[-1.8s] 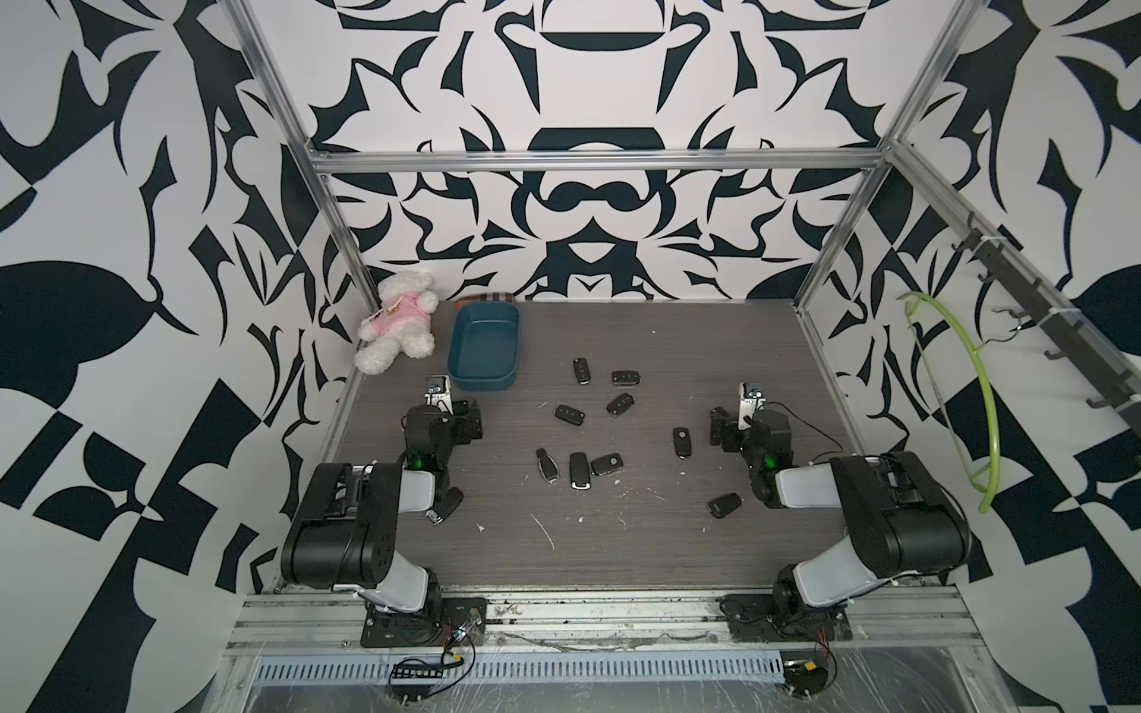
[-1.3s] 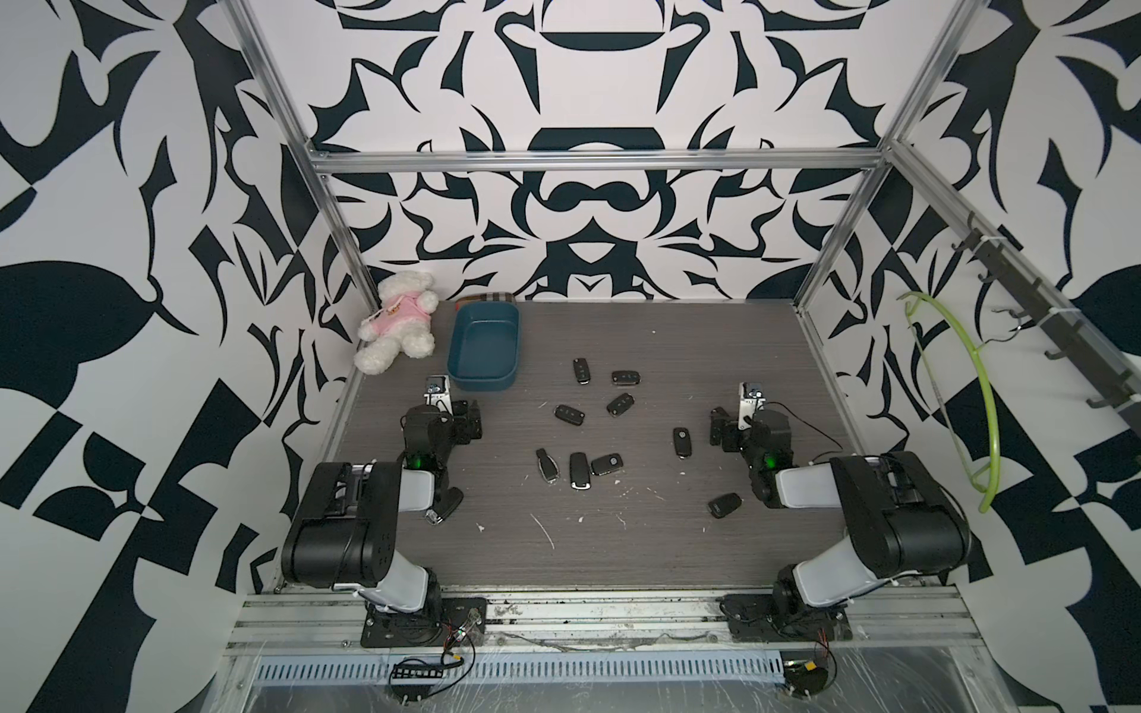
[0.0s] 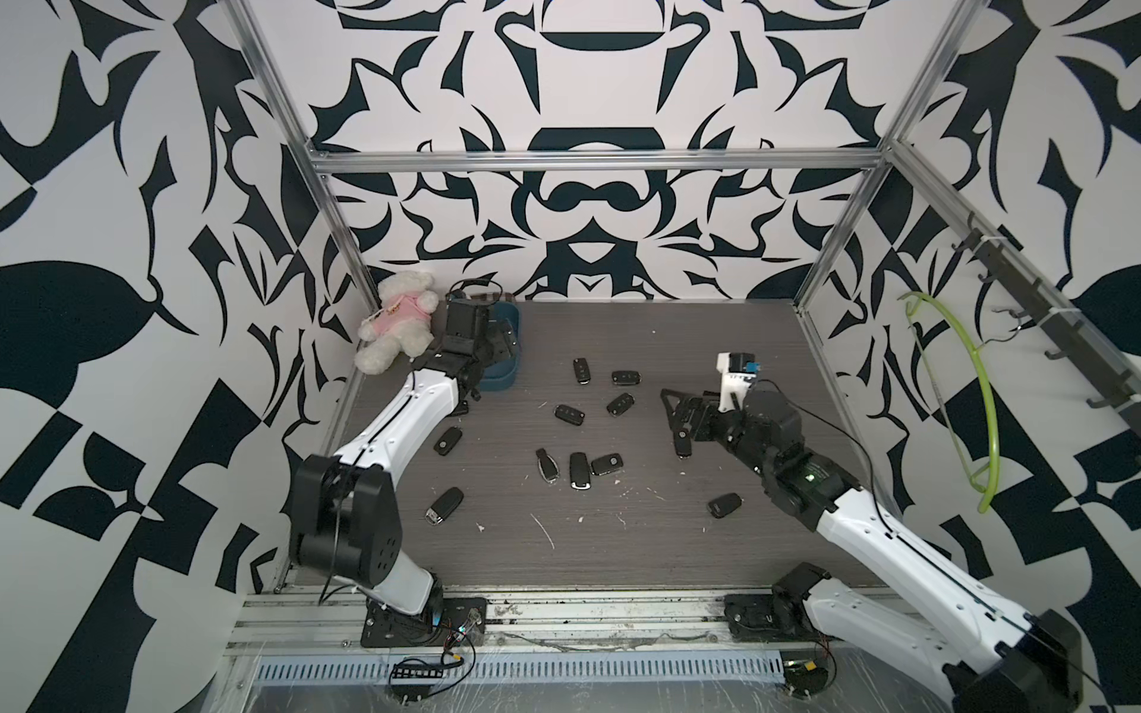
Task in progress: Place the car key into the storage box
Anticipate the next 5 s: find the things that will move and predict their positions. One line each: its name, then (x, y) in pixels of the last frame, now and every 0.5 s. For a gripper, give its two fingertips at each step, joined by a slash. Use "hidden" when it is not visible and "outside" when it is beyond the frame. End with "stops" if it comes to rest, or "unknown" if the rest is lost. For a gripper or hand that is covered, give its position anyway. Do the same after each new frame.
teal storage box: (485, 346) (485, 346) (487, 354) (494, 374) (500, 395) (505, 411) (508, 424) (510, 435) stops
left gripper: (505, 326)/(510, 353) (512, 353)/(520, 363) (520, 376)/(529, 376) (528, 395)/(537, 395) (535, 413)/(544, 413) (538, 419)/(547, 418) (536, 417)/(547, 412) (526, 415)/(540, 407) (484, 416)/(505, 399) (442, 417)/(469, 392) (434, 415)/(462, 392)
right gripper: (674, 430)/(663, 392) (658, 442)/(649, 406) (649, 445)/(641, 410) (649, 436)/(642, 400) (649, 426)/(643, 391) (638, 428)/(633, 393) (619, 438)/(615, 402) (603, 445)/(600, 410) (596, 444)/(594, 408) stops

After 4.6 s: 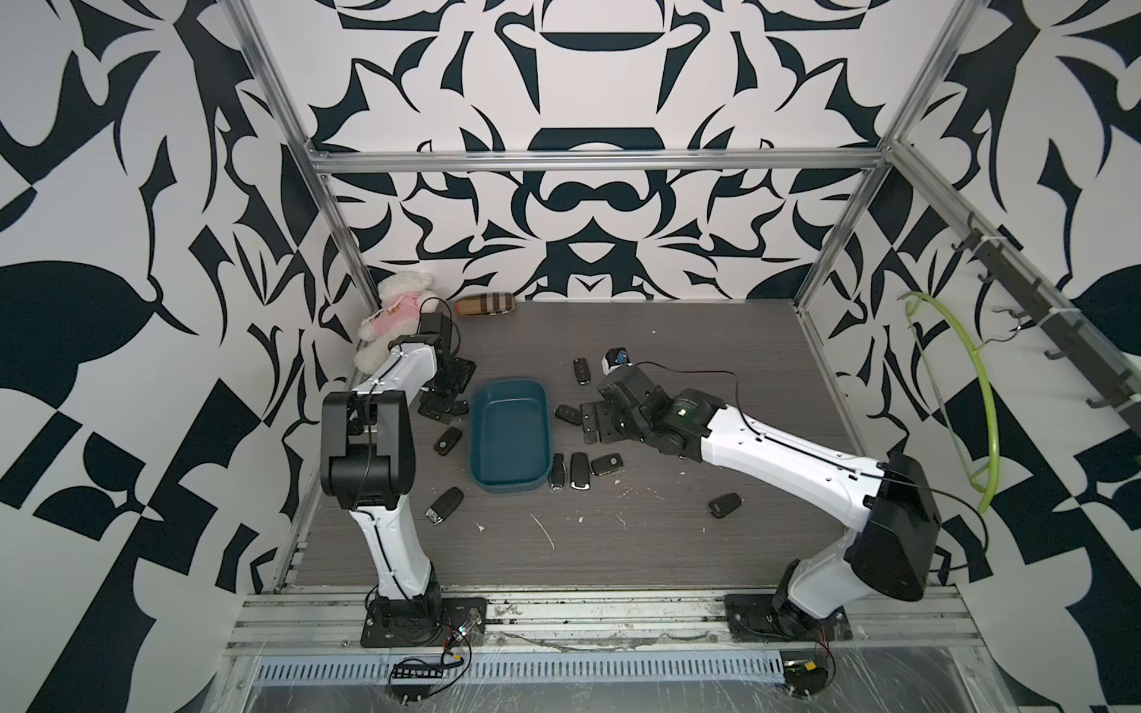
black car key: (453, 408) (453, 408) (453, 406) (455, 405) (456, 405) (459, 395) (461, 385) (497, 394) (526, 408) (533, 412) (537, 412)
left gripper: (433, 417)/(462, 390) (434, 415)/(462, 393) (439, 406)/(462, 392) (446, 406)/(463, 396) (449, 408)/(465, 399) (451, 399)/(468, 390) (454, 389)/(470, 381) (490, 398)/(506, 393) (519, 412)/(535, 408) (525, 415)/(541, 412) (524, 410)/(551, 408)

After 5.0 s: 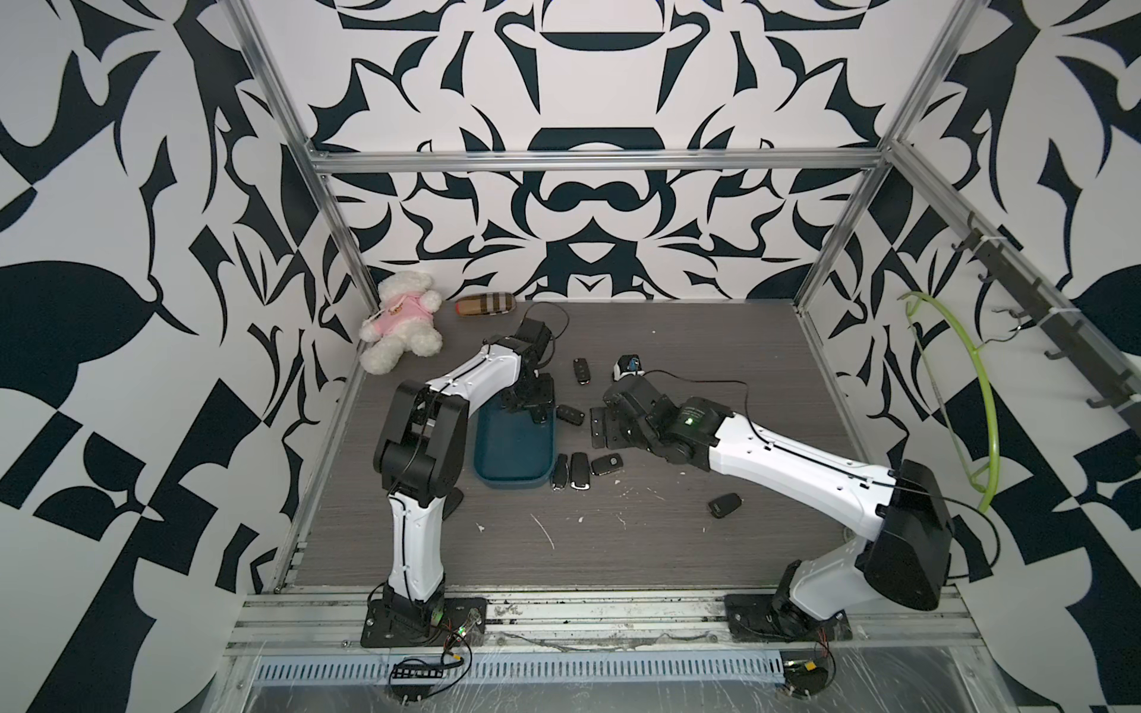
black car key: hidden (448, 440) (448, 440) (448, 440) (448, 440) (448, 440) (442, 443) (454, 436) (478, 422) (502, 409) (512, 409)
left gripper: (524, 410)/(551, 408) (506, 396)/(538, 389) (439, 421)/(471, 401) (433, 431)/(467, 414) (427, 442)/(464, 426) (421, 453)/(460, 438) (428, 451)/(453, 440) (446, 440)/(463, 433) (469, 426)/(487, 420) (493, 411)/(511, 407) (503, 411)/(521, 407)
right gripper: (595, 446)/(594, 410) (570, 460)/(562, 412) (531, 474)/(515, 444) (534, 472)/(518, 443) (536, 471)/(520, 441) (538, 469)/(522, 440) (539, 469)/(524, 440) (545, 468)/(532, 438) (553, 468)/(543, 433) (562, 467)/(554, 429) (565, 464)/(558, 424)

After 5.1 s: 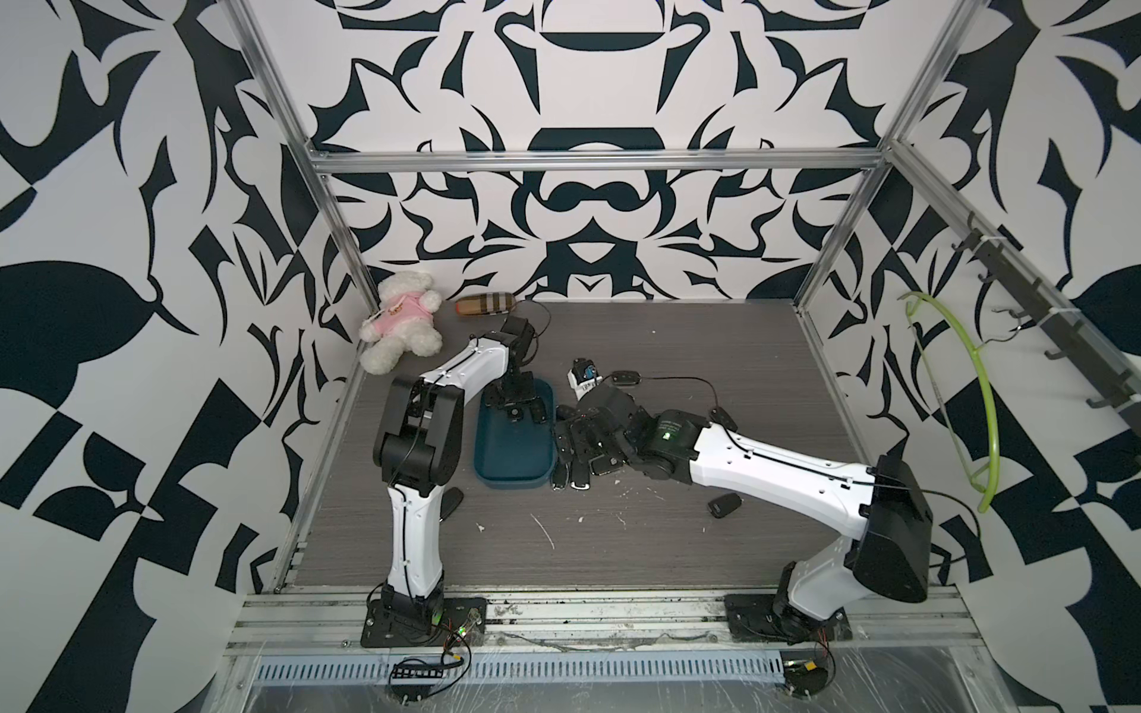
black car key: (722, 421) (722, 421) (722, 421) hidden hidden (722, 421) (718, 419) (717, 419) (710, 421) (708, 421) (656, 408)
left gripper: (505, 412)/(522, 408) (512, 414)/(530, 412) (512, 414)/(537, 412) (528, 393)/(546, 377) (565, 385)/(572, 358) (574, 383)/(574, 355) (576, 383)/(576, 353) (576, 381)/(576, 351) (576, 381)/(576, 351) (576, 381)/(576, 351) (556, 380)/(547, 353)
right gripper: (565, 463)/(558, 422) (565, 463)/(558, 422) (574, 455)/(563, 417) (634, 437)/(633, 405) (686, 424)/(713, 430) (699, 421)/(733, 431) (701, 415)/(729, 426) (702, 408)/(729, 419) (699, 421)/(718, 424) (699, 421)/(717, 422) (647, 410)/(665, 412)

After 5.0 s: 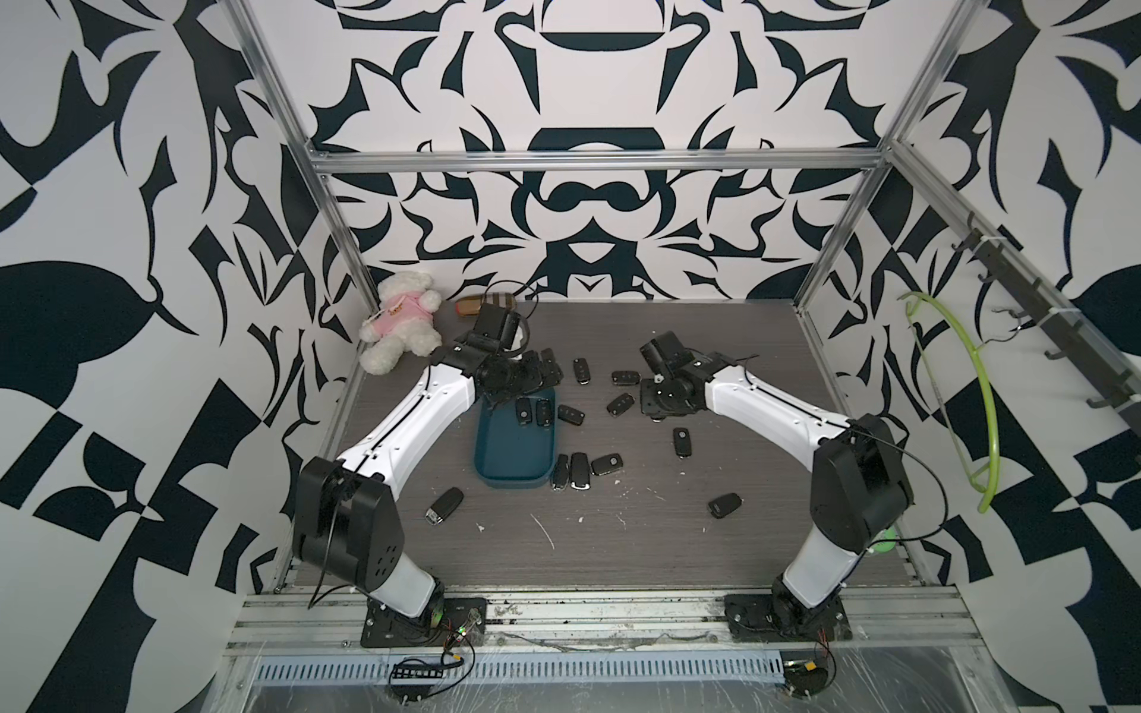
black car key: (656, 408) (569, 417) (541, 437) stops
left gripper: (556, 380)/(547, 353) (506, 383)/(490, 358) (494, 396)/(478, 370) (490, 397)/(473, 371) (490, 396)/(472, 369) (492, 395)/(474, 368) (507, 390)/(489, 364) (561, 393)/(546, 368) (600, 390)/(584, 363) stops
right gripper: (647, 410)/(665, 412) (560, 421)/(578, 419) (532, 440)/(549, 439) (528, 444)/(547, 442) (531, 442)/(551, 441) (527, 442)/(555, 440) (535, 426)/(559, 425) (614, 425)/(635, 427) (660, 435)/(687, 441) stops

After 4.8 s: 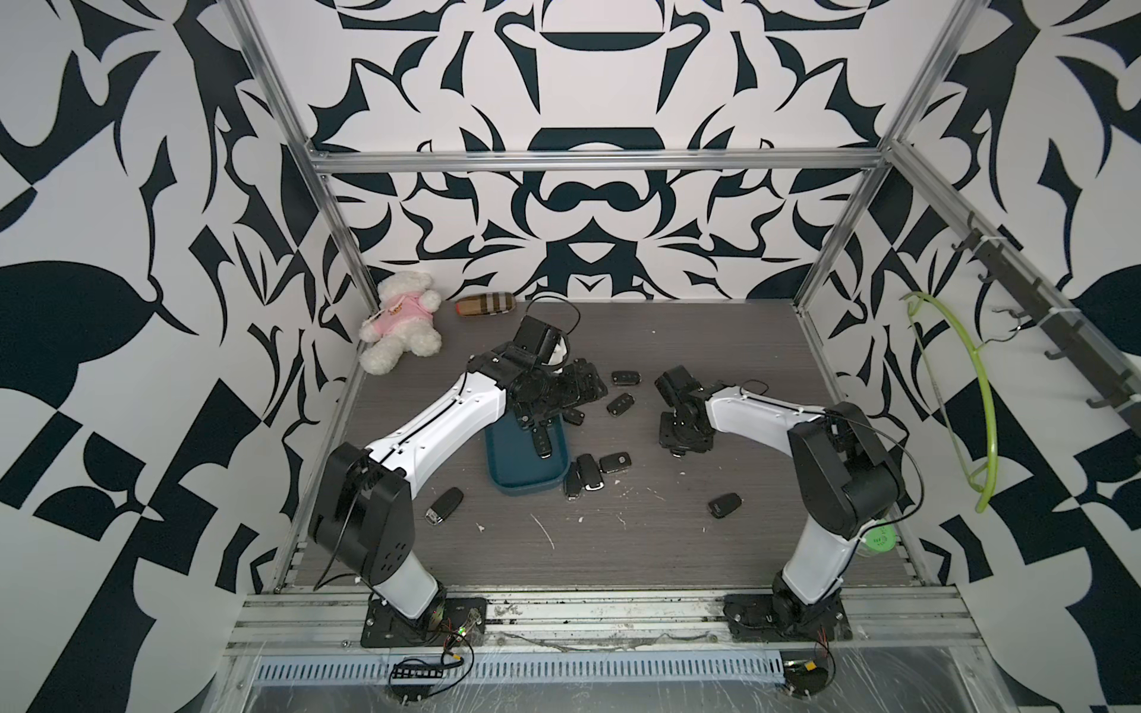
black car key with silver trim: (678, 442) (668, 431) (603, 416) (552, 428) (520, 441) stops
left gripper: (603, 392)/(587, 362) (596, 391)/(583, 360) (544, 395)/(530, 366) (507, 409)/(492, 380) (487, 420)/(471, 389) (487, 422)/(471, 390) (499, 417)/(483, 385) (524, 404)/(510, 374) (556, 396)/(542, 368) (587, 388)/(575, 361) (594, 387)/(581, 360)
right gripper: (669, 444)/(688, 446) (659, 433)/(677, 435) (595, 419)/(612, 418) (543, 432)/(560, 430) (511, 444)/(529, 442) (509, 447)/(529, 446) (525, 443)/(548, 440) (561, 437)/(584, 432) (628, 463)/(656, 470) (694, 489)/(727, 508) (708, 504)/(740, 528)

